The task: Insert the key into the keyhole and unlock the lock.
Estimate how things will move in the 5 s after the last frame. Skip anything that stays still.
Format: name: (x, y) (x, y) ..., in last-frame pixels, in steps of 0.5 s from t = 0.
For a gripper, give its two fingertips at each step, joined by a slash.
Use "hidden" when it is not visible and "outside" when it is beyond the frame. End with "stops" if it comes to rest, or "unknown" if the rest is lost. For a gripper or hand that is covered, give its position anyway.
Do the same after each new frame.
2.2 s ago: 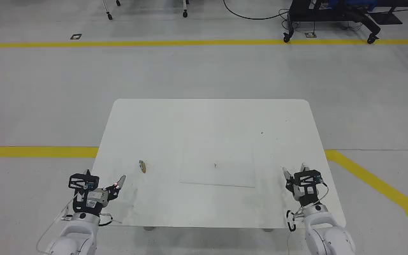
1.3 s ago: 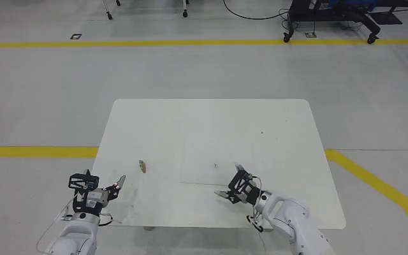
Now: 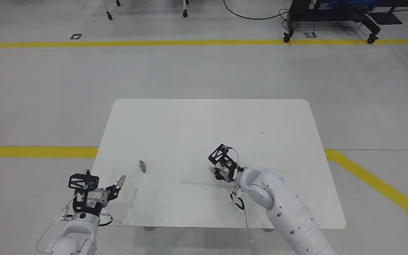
small silver key: (215, 166) hidden hidden hidden (226, 169) (226, 169) (218, 171) (211, 172) (205, 174) (203, 175) (201, 174)
left gripper: (88, 170)/(124, 176) (88, 170)/(124, 176) (88, 170)/(124, 176) (89, 169)/(125, 176) (90, 169)/(126, 175) (148, 186)/(154, 216) (180, 187)/(175, 199) (195, 180)/(198, 187) (199, 176)/(200, 181) (198, 175)/(200, 178) (198, 174)/(200, 176)
right gripper: (209, 168)/(219, 160) (213, 166)/(217, 163) (217, 165)/(219, 163) (221, 167)/(223, 164) (225, 168)/(228, 166) (227, 167)/(228, 168) (219, 169)/(220, 171) (212, 170)/(213, 172) (206, 170)/(207, 173) (203, 171)/(205, 173) (201, 171)/(202, 173)

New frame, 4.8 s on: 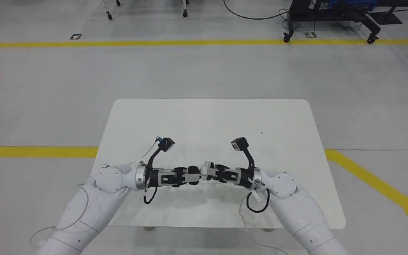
small silver key: (201, 174) (200, 174) (200, 173) (199, 180) (200, 183) (205, 182) (215, 175) (226, 168) (230, 166) stops
left gripper: (198, 175)/(200, 177) (198, 174)/(200, 175) (196, 173)/(198, 174) (194, 180)/(196, 181) (196, 183)/(197, 184) (189, 182)/(190, 183) (169, 176)/(170, 178) (150, 171)/(150, 174) (143, 168)/(142, 171) (146, 166)/(143, 170) (148, 164)/(144, 168)
right gripper: (201, 171)/(203, 173) (201, 170)/(202, 173) (202, 169)/(203, 172) (207, 176)/(205, 177) (205, 181)/(204, 183) (207, 181)/(207, 182) (217, 174)/(218, 176) (227, 168)/(228, 169) (231, 166)/(233, 167) stops

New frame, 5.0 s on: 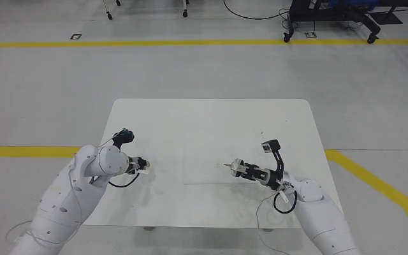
small silver key: (230, 166) (230, 166) (230, 166) (230, 166) (230, 166) (230, 166) (224, 143) (219, 141) (215, 141) (212, 140) (211, 139)
brass padlock: hidden hidden hidden hidden (160, 154) (170, 158) (197, 165) (207, 161) (204, 159) (200, 157) (198, 155)
left gripper: (148, 164)/(144, 168) (146, 163)/(143, 167) (144, 163)/(142, 165) (147, 161)/(145, 162) (158, 154)/(158, 154) (166, 159)/(167, 157) (193, 166)/(194, 164) (203, 161)/(204, 160) (204, 158)/(202, 158) (206, 154)/(201, 155) (207, 152)/(200, 153)
right gripper: (231, 166)/(233, 167) (231, 166)/(233, 167) (231, 166)/(233, 167) (231, 166)/(233, 167) (231, 166)/(233, 167) (231, 166)/(233, 167) (226, 143)/(226, 145) (221, 142)/(221, 143) (217, 141)/(217, 143) (214, 141)/(214, 143) (213, 139)/(213, 141)

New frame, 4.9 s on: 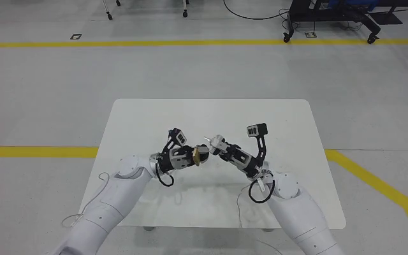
small silver key: (209, 140) (217, 136) (226, 131) (223, 140) (221, 144) (225, 141) (226, 149) (228, 148) (234, 145) (240, 142) (239, 142)
brass padlock: (198, 155) (199, 154) (201, 152) (204, 146) (204, 144) (203, 145) (203, 145) (204, 144) (210, 140) (216, 137) (219, 135)
left gripper: (207, 152)/(200, 153) (208, 151)/(201, 152) (210, 150)/(203, 152) (213, 145)/(205, 146) (213, 143)/(205, 144) (212, 143)/(205, 144) (212, 143)/(205, 144) (213, 142)/(206, 143) (217, 138)/(210, 139) (222, 133)/(215, 135) (224, 132)/(218, 133)
right gripper: (211, 140)/(211, 142) (219, 136)/(219, 138) (227, 132)/(228, 133) (224, 141)/(226, 140) (220, 145)/(223, 143) (226, 142)/(227, 142) (228, 150)/(229, 151) (231, 149)/(231, 150) (236, 146)/(237, 146) (241, 144)/(242, 142) (240, 143)/(241, 142)

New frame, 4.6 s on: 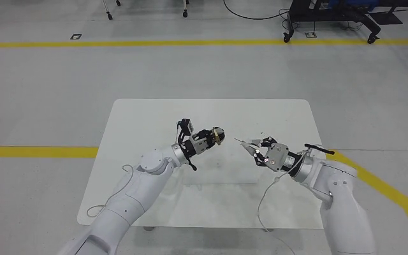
small silver key: (241, 142) (238, 142) (236, 142) stops
brass padlock: (217, 136) (219, 135) (222, 135) (224, 134) (224, 133) (224, 133) (224, 133) (224, 134) (224, 135) (222, 134) (221, 133)
right gripper: (242, 143)/(243, 142) (239, 143)/(240, 142) (237, 143)/(237, 142) stops

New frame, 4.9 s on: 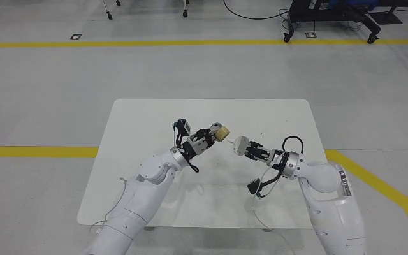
brass padlock: (221, 133) (221, 132) (222, 132) (223, 132) (224, 133) (225, 134) (225, 133) (226, 134) stops
left gripper: (219, 127)/(216, 131) (220, 128)/(217, 131) (220, 129)/(217, 131) (221, 129)/(218, 131) (222, 130)/(219, 132) (223, 131)/(220, 132) (223, 130)/(220, 132) (224, 131)/(221, 133) (225, 131)/(221, 133) stops

